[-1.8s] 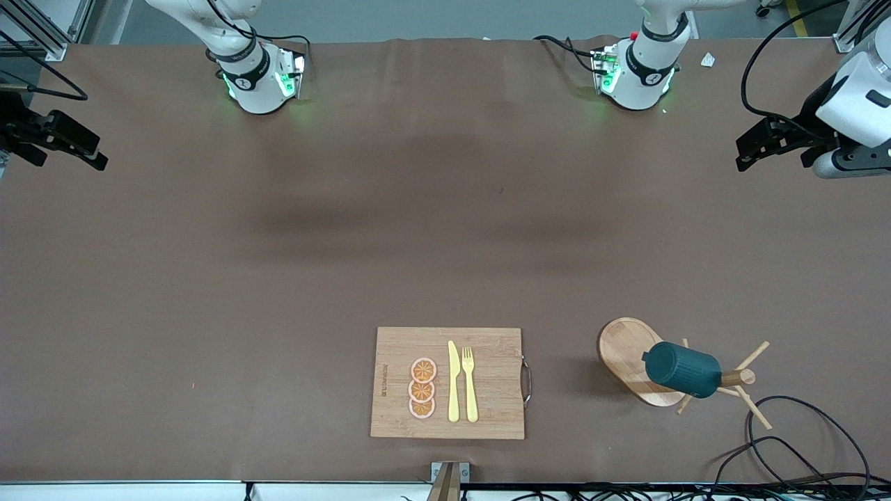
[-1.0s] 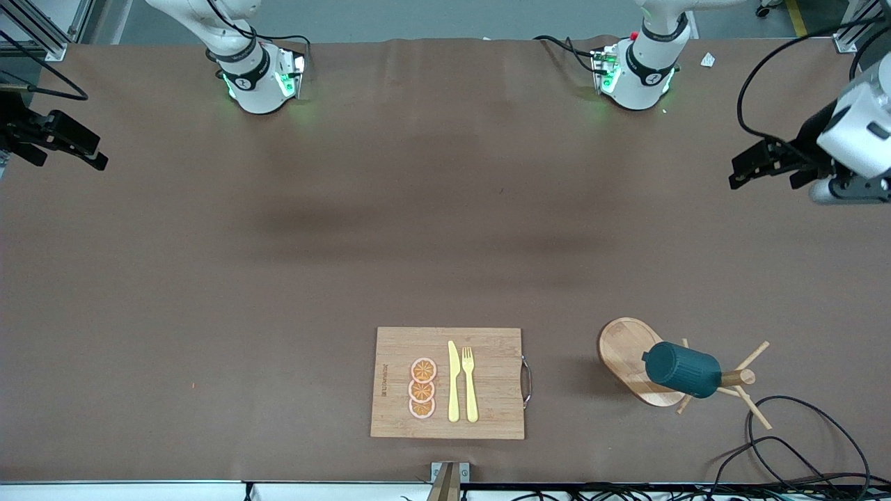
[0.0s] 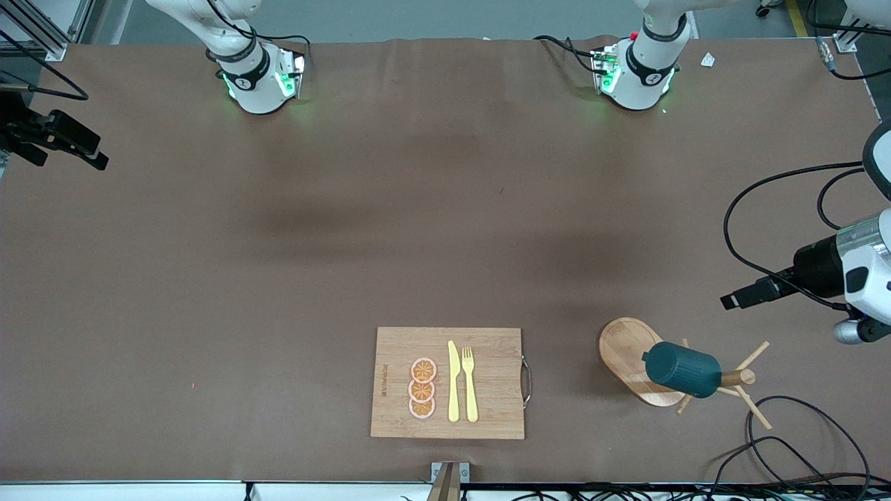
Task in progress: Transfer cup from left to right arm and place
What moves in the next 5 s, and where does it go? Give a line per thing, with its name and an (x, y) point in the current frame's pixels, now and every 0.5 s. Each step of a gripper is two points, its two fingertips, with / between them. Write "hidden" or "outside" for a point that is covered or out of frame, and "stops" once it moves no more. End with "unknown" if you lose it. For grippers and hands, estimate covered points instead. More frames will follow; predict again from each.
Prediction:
dark teal cup: (682, 369) (682, 369) (682, 369) (682, 369) (682, 369) (677, 369) (659, 363) (641, 357) (584, 335) (499, 304) (422, 278)
robot's left gripper: (724, 303)/(760, 290) (724, 339)/(740, 304) (712, 375)/(709, 330) (704, 389)/(693, 342) (687, 392)/(677, 347) (682, 391)/(673, 351) (677, 391)/(669, 352) (661, 385)/(655, 346) (581, 354)/(585, 315) (479, 308)/(501, 281) (395, 269)/(431, 262)

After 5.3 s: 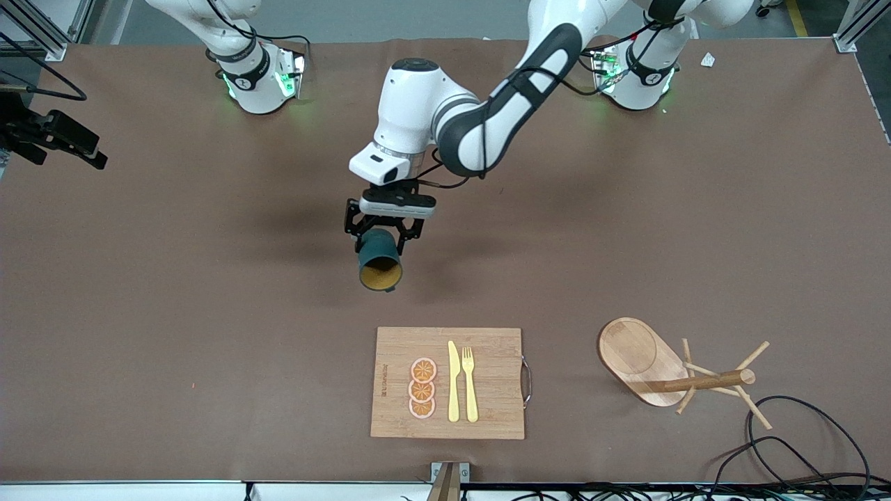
dark teal cup: (379, 262) (363, 258) (357, 244) (360, 245) (365, 246) stops
robot's left gripper: (360, 250)/(397, 252) (347, 244)/(382, 253) (344, 229)/(375, 241) (354, 234)/(383, 245) (353, 234)/(381, 246) (356, 233)/(388, 247) (355, 211)/(387, 223) (369, 195)/(405, 199) (380, 181)/(419, 176) (437, 229)/(478, 215) (581, 295)/(629, 278)
robot's right gripper: (46, 159)/(102, 164) (45, 159)/(102, 164) (45, 159)/(101, 164) (45, 159)/(101, 163) (45, 158)/(102, 163) (46, 158)/(102, 163) (46, 158)/(102, 163) (46, 157)/(102, 162) (44, 159)/(101, 163) (115, 167)/(173, 161) (210, 211)/(260, 199)

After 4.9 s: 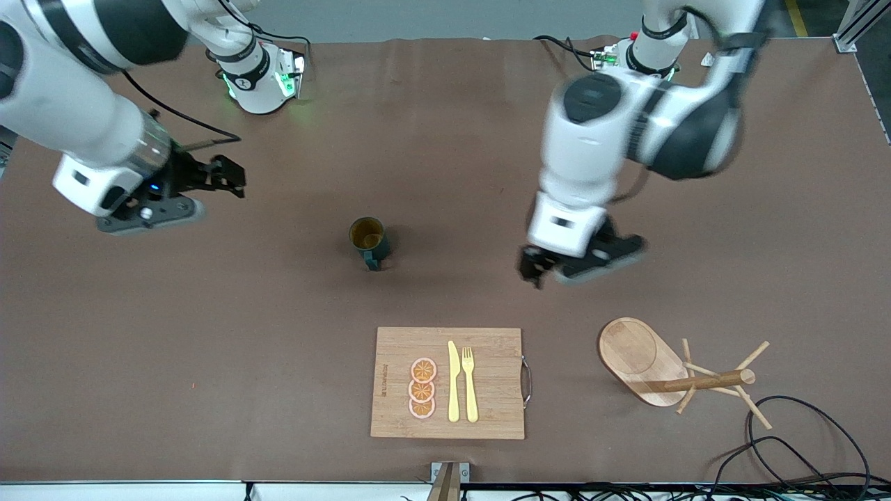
dark teal cup: (369, 241) (369, 241) (369, 241) (369, 241) (369, 241) (339, 258) (279, 277) (236, 290) (216, 297) stops
robot's left gripper: (538, 284)/(584, 268) (688, 296)/(740, 280) (794, 254)/(849, 245) (812, 237)/(872, 233) (803, 231)/(864, 230) (770, 199)/(834, 204) (777, 189)/(839, 190) (771, 185)/(832, 185) (770, 185)/(831, 185) (770, 185)/(830, 185) (762, 179)/(822, 179)
robot's right gripper: (188, 203)/(240, 192) (297, 215)/(343, 211) (346, 222)/(386, 225) (372, 221)/(404, 226) (378, 227)/(393, 230) (354, 253)/(356, 253) (288, 280)/(290, 281) (233, 295)/(234, 295) (222, 298)/(224, 299) (210, 304)/(227, 310) (148, 318)/(193, 323)

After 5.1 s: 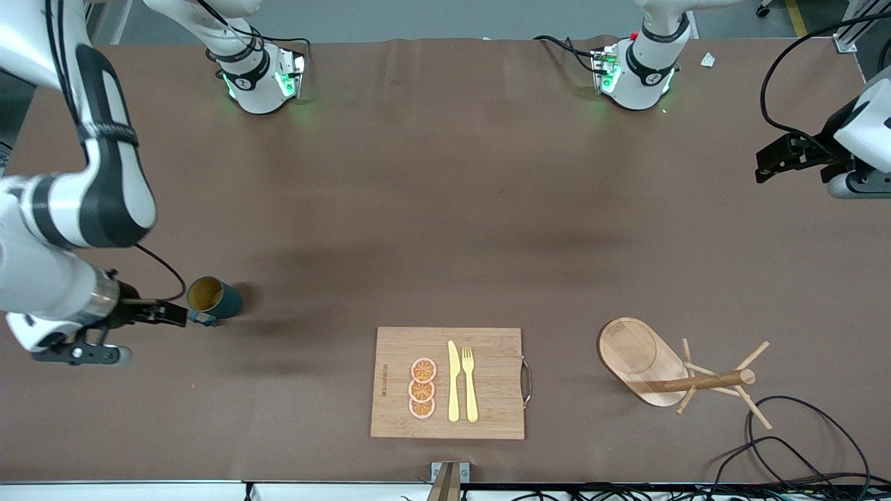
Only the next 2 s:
robot's left gripper: (758, 178)/(818, 178) (741, 173)/(801, 172) (742, 170)/(802, 170) stops
robot's right gripper: (133, 319)/(180, 321) (63, 272)/(123, 266) (38, 235)/(101, 230) (21, 220)/(85, 217) (23, 217)/(85, 214)

